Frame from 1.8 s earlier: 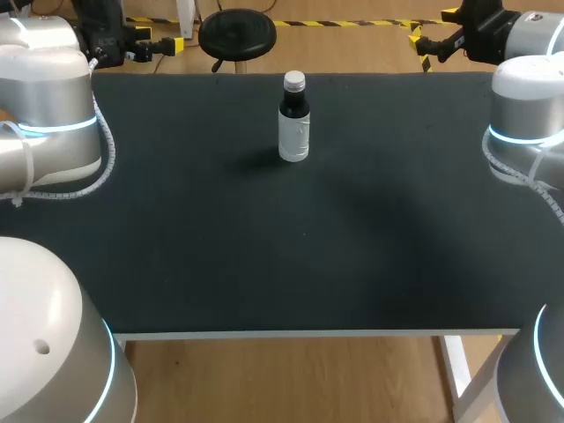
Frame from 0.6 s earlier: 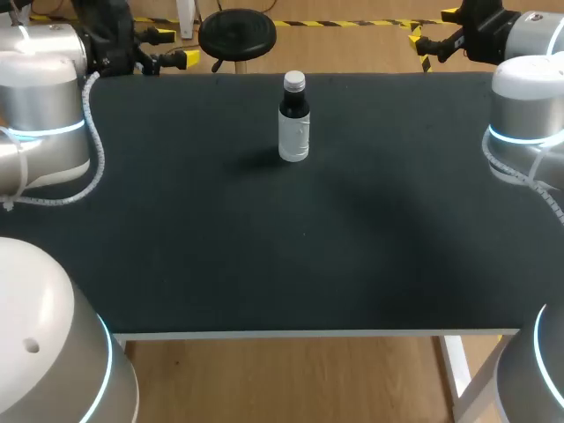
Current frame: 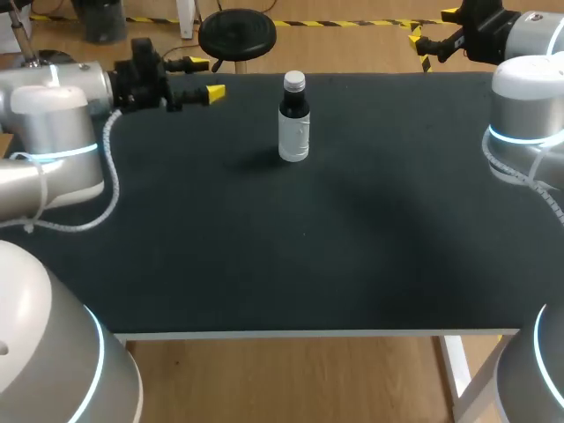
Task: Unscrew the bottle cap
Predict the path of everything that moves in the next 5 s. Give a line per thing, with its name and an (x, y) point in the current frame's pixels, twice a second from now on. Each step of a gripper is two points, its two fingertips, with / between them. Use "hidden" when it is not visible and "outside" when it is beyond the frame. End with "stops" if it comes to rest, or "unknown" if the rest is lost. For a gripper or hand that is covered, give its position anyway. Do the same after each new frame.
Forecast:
robot's left gripper: (210, 61)/(223, 83) (238, 75)/(247, 101) (252, 76)/(256, 102) (269, 76)/(270, 101) (286, 76)/(284, 101) (294, 79)/(290, 103) (303, 80)/(298, 104) (307, 80)/(301, 104) (306, 85)/(303, 96) (301, 82)/(298, 93) (300, 81)/(298, 92)

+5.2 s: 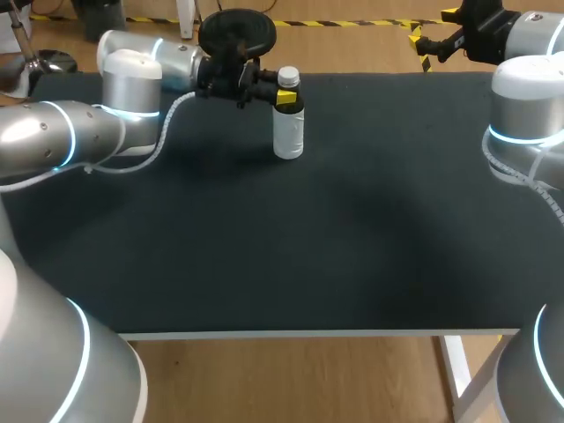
robot's right gripper: (410, 38)/(439, 15) (410, 38)/(439, 15) (385, 37)/(409, 17) (349, 54)/(371, 32) (316, 62)/(339, 41) (284, 75)/(307, 54) (270, 83)/(292, 62) (266, 80)/(288, 61) (265, 77)/(287, 58) (268, 74)/(285, 59) (269, 71)/(279, 63)

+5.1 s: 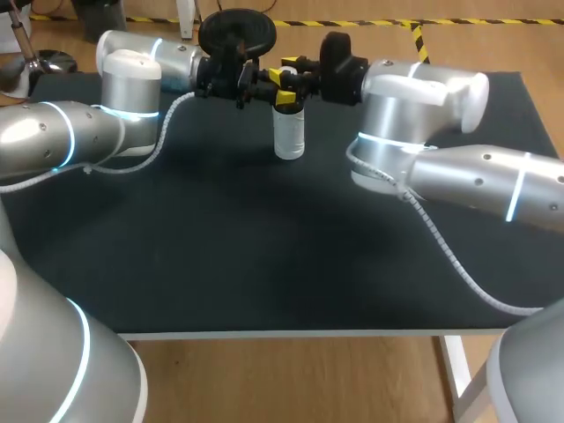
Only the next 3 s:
white bottle cap: (287, 75) (288, 75) (289, 76) (289, 77) (292, 78) (296, 63) (344, 54)
robot's right gripper: (269, 71)/(278, 63) (270, 73)/(277, 64) (274, 76)/(276, 67) (277, 78)/(274, 69) (283, 80)/(275, 72) (288, 64)/(280, 56) (334, 53)/(328, 44)

